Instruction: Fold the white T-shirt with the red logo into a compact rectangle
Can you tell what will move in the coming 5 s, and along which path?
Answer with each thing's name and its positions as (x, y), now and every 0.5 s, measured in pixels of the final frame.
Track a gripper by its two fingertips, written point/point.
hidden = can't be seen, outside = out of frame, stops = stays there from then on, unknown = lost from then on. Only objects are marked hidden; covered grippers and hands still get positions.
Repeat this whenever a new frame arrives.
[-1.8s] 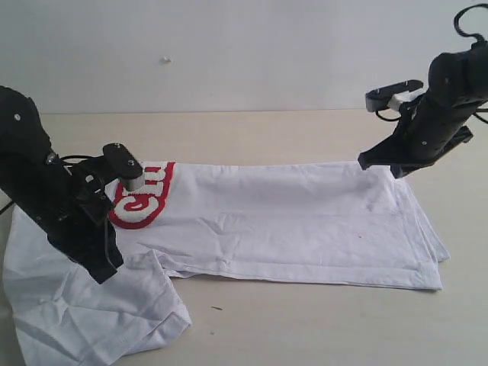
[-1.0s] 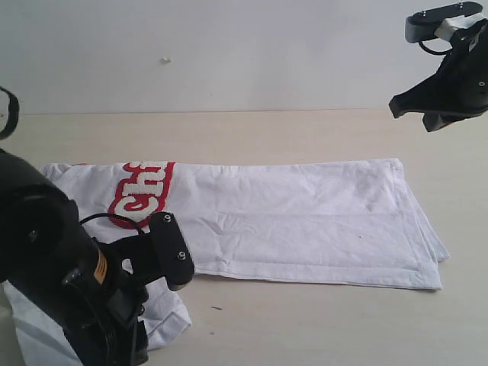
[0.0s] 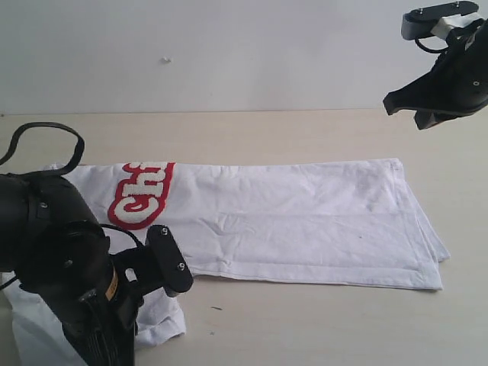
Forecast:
white T-shirt with red logo: (207, 241) (219, 230) (221, 230) (209, 241) (209, 241) (209, 241) (209, 241) (220, 231) (229, 222) stops
robot's left gripper: (122, 347)/(123, 350) (110, 253)/(111, 256) (120, 174)/(129, 214) (103, 141)/(125, 176) (88, 306)/(112, 346) (97, 345)/outside (100, 340)/outside (92, 362)/(93, 364) (106, 213)/(107, 216) (113, 165)/(129, 203) (120, 136)/(139, 163)
robot's right gripper: (418, 124)/(418, 124) (418, 123)/(418, 123) (417, 122)/(417, 121) (416, 116)/(416, 116) (413, 119)/(413, 119) (409, 120)/(409, 119) (408, 120)/(409, 120) (409, 120)/(409, 120) (409, 121)/(409, 121) (408, 117)/(408, 117) (408, 116)/(408, 116)

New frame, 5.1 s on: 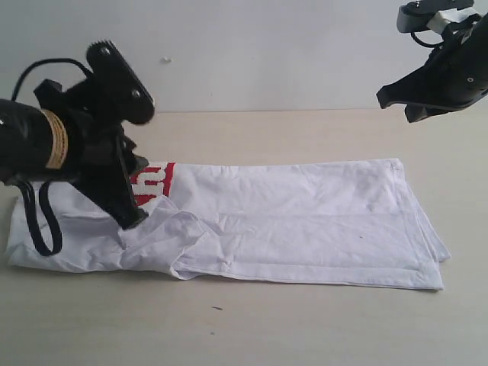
robot's left gripper: (131, 151)/(144, 171) (128, 247)/(128, 248) (122, 182)/(122, 183) (94, 160)/(95, 161) (129, 247)/(129, 247) (137, 235)/(137, 236) (137, 171)/(137, 171) (122, 177)/(122, 177) (120, 240)/(120, 241) (115, 229)/(115, 229) (108, 209)/(109, 209)
robot's right gripper: (408, 116)/(408, 116) (408, 116)/(408, 116) (407, 114)/(408, 114) (407, 113)/(407, 113) (408, 116)/(408, 116) (408, 116)/(408, 116) (407, 114)/(408, 114) (407, 113)/(407, 113) (407, 120)/(407, 120) (393, 167)/(394, 167) (394, 229)/(394, 229)

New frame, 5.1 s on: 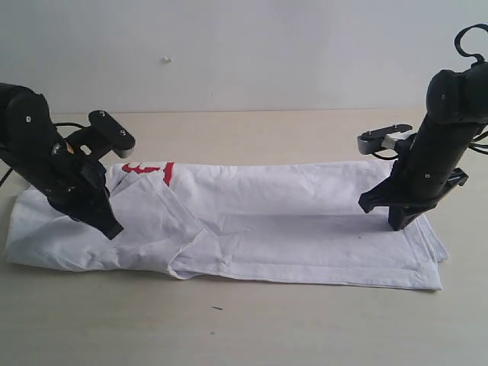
white T-shirt with red logo: (228, 221) (228, 221) (228, 221) (228, 221) (228, 221) (222, 219) (211, 215) (211, 211) (254, 208) (296, 224) (296, 225)
robot's left gripper: (107, 216)/(108, 217) (84, 188)/(84, 188) outside/(28, 183) (20, 186)/(44, 179) (6, 199)/(37, 186) (23, 210)/(51, 194) (35, 216)/(44, 212) (35, 153)/(39, 151) (184, 102)/(189, 100) (297, 181)/(341, 183) (215, 121)/(261, 140)
robot's right gripper: (394, 229)/(394, 229) (376, 221)/(376, 221) (376, 146)/(376, 146) (373, 134)/(373, 134) (369, 132)/(369, 132) (366, 133)/(367, 133) (364, 132)/(365, 132) (353, 133)/(354, 133) (352, 74)/(352, 74) (355, 53)/(360, 54) (361, 143)/(388, 143)

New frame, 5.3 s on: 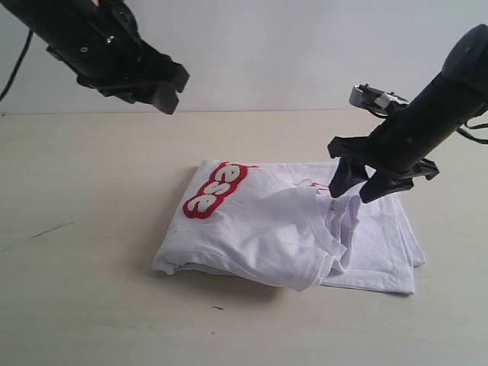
white T-shirt with red logo: (296, 226) (296, 226) (296, 226) (296, 226) (314, 224) (328, 223) (328, 223) (322, 224) (317, 219) (338, 215) (358, 220)
robot's left gripper: (142, 98)/(180, 109) (125, 118)/(161, 128) (125, 118)/(162, 128) (126, 118)/(162, 128) (126, 119)/(163, 128) (127, 120)/(164, 129) (132, 123)/(168, 132) stops
robot's right gripper: (331, 194)/(363, 199) (334, 205)/(366, 210) (317, 217)/(347, 225) (327, 225)/(340, 228) (363, 157)/(365, 156) (382, 177)/(408, 173) (364, 229)/(406, 228) (351, 233)/(383, 234) (359, 198)/(362, 198) (413, 148)/(417, 147) (434, 189)/(464, 181)

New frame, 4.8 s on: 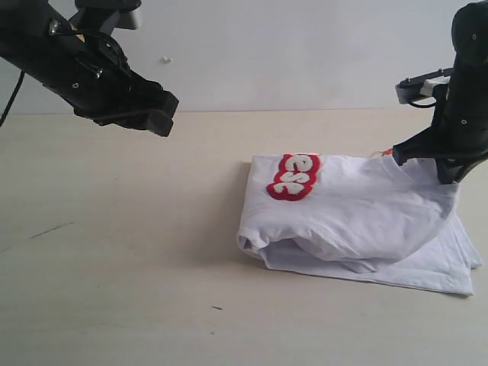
white T-shirt with red logo: (357, 220) (360, 221) (360, 221) (360, 221) (360, 221) (359, 221) (338, 223) (303, 225) (268, 228) (268, 228) (255, 222)
robot's left gripper: (134, 123)/(171, 131) (138, 124)/(174, 132) (139, 128)/(175, 136) (212, 174)/(237, 198) (289, 206)/(290, 207) (263, 276)/(263, 276) (208, 94)/(209, 94) (180, 70)/(180, 70) (168, 71)/(168, 72) (173, 85)/(173, 85) (173, 88)/(174, 88)
robot's right gripper: (442, 181)/(449, 179) (430, 175)/(459, 170) (410, 201)/(411, 201) (446, 233)/(446, 233) (410, 219)/(410, 219) (403, 221)/(404, 221) (326, 209)/(326, 209) (251, 221)/(251, 221) (245, 190)/(245, 190) (328, 224)/(329, 224) (311, 214)/(312, 214)

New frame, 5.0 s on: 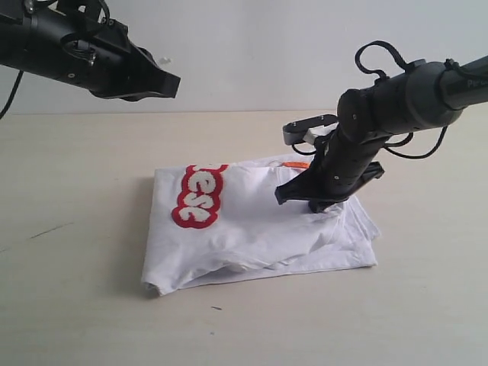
white T-shirt with red logo: (254, 221) (226, 229) (222, 230) (222, 230) (227, 229) (232, 226) (238, 225) stops
robot's left gripper: (174, 89)/(174, 89) (174, 89)/(174, 89) (201, 173)/(201, 173) (194, 180)/(195, 180) (193, 173)/(194, 173) (193, 173)/(194, 173) (193, 171)/(193, 171) (193, 171)/(193, 171) (193, 171)/(193, 171) (194, 227)/(194, 227) (192, 273)/(193, 273)
robot's right gripper: (309, 215)/(309, 215) (280, 221)/(280, 221) (298, 188)/(298, 188) (290, 227)/(321, 223) (301, 215)/(304, 215) (310, 177)/(313, 176) (328, 189)/(331, 188) (319, 176)/(341, 170) (305, 226)/(306, 226) (304, 205)/(304, 205) (305, 207)/(305, 207)

